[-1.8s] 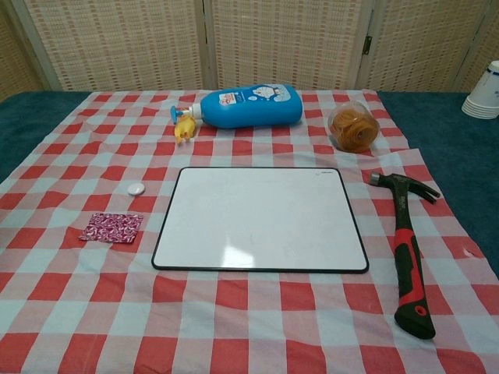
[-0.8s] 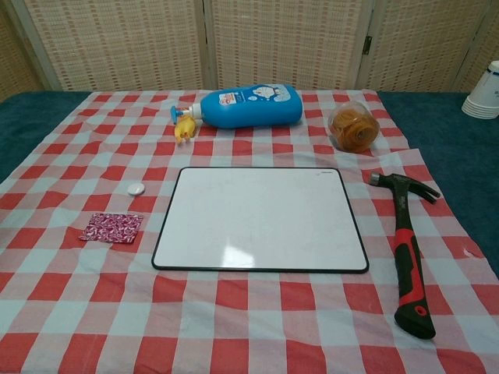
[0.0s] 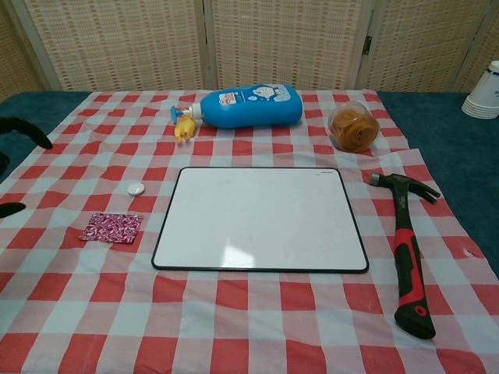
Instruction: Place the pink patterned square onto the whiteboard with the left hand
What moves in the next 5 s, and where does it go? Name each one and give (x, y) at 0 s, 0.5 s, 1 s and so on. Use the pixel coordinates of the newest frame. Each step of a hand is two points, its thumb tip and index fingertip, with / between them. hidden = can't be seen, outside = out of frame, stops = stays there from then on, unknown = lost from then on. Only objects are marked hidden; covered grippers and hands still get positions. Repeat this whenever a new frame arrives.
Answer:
pink patterned card: (111, 228) (111, 228) (111, 228) (111, 228) (111, 228) (111, 228) (118, 220) (169, 209) (238, 200) (256, 200) (257, 206)
silver robot hand: (24, 206)/(51, 147) (102, 230)/(121, 198) (105, 232)/(126, 196) (103, 237)/(125, 201) (102, 242)/(123, 208) (103, 244)/(122, 212) (109, 236)/(127, 206) (158, 224)/(176, 194) (227, 215)/(243, 186) (244, 209)/(259, 176) (199, 196)/(215, 163)

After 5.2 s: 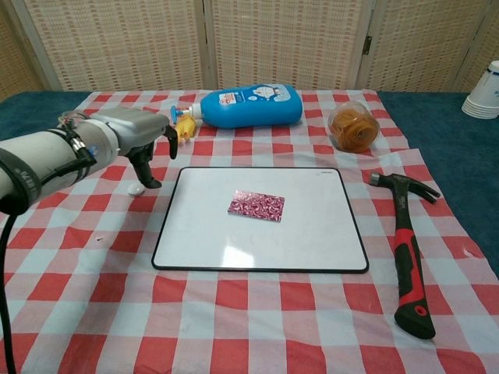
round white magnet: (136, 189) (136, 189) (136, 189) (136, 189) (136, 189) (137, 188) (156, 183) (222, 185) (248, 190) (259, 192) (264, 198)
silver robot hand: (160, 185)/(173, 158) (144, 192)/(153, 171) (137, 196)/(145, 176) (131, 196)/(138, 179) (135, 197)/(141, 180) (137, 197)/(142, 181) (156, 193)/(162, 177) (221, 196)/(228, 178) (247, 203)/(253, 183) (258, 204)/(264, 185) (264, 208)/(270, 187)

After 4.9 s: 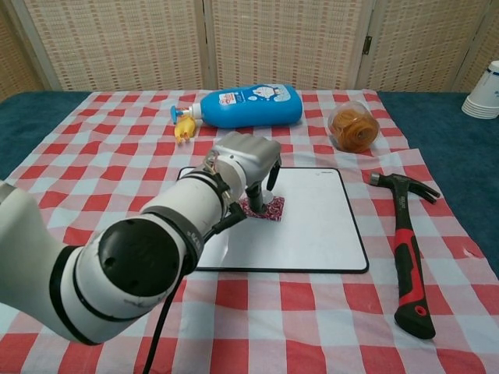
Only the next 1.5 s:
silver robot hand: (264, 209)/(269, 189) (267, 206)/(278, 170) (214, 161)/(229, 117) (78, 192)/(95, 110)

